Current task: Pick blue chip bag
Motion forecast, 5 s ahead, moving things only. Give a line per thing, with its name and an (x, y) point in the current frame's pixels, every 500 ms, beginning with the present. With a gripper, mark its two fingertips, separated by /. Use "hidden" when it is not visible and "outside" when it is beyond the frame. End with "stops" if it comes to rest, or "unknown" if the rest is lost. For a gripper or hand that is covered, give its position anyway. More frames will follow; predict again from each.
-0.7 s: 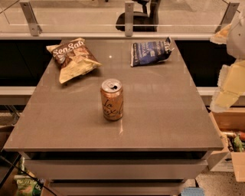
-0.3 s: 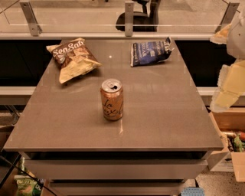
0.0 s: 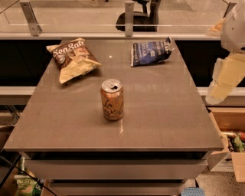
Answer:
robot gripper: (211, 102)/(206, 33) (202, 92)/(199, 25) (193, 82)/(193, 19) (186, 73)/(187, 15) (182, 69)/(184, 14) (180, 68)/(181, 15) (178, 66)/(179, 16) (174, 67)/(175, 21) (169, 68)/(170, 25) (165, 67)/(165, 32) (161, 61)/(161, 41)

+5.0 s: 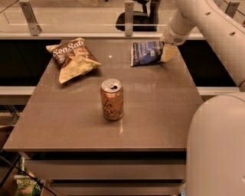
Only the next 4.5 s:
blue chip bag: (151, 53) (151, 52) (152, 52) (152, 51) (148, 50) (148, 44) (149, 39) (149, 36) (149, 33) (148, 30)
robot gripper: (161, 61)/(161, 41) (161, 59)/(161, 43) (160, 57)/(161, 45) (160, 55)/(160, 46) (156, 53)/(157, 43) (157, 47)/(158, 37) (158, 42)/(159, 32) (160, 39)/(160, 28) (159, 35)/(159, 24) (158, 33)/(158, 21)

